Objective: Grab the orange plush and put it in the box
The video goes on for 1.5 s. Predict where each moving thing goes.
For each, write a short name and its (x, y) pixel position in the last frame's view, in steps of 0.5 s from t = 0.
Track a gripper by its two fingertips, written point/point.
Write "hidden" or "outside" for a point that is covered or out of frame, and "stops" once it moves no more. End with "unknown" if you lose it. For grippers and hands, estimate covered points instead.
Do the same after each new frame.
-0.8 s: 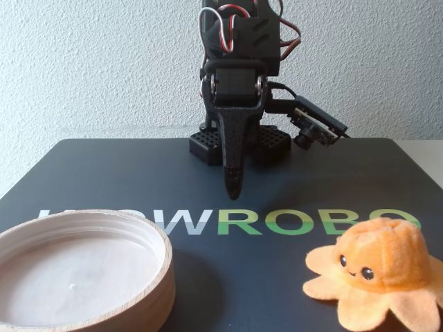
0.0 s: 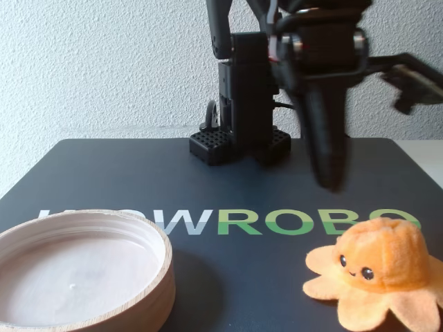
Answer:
orange octopus plush: (379, 271) (365, 281) (241, 210) (71, 282)
black robot gripper: (335, 192)/(325, 185) (428, 297)/(395, 259) (300, 227)/(273, 210) (91, 210)/(113, 210)

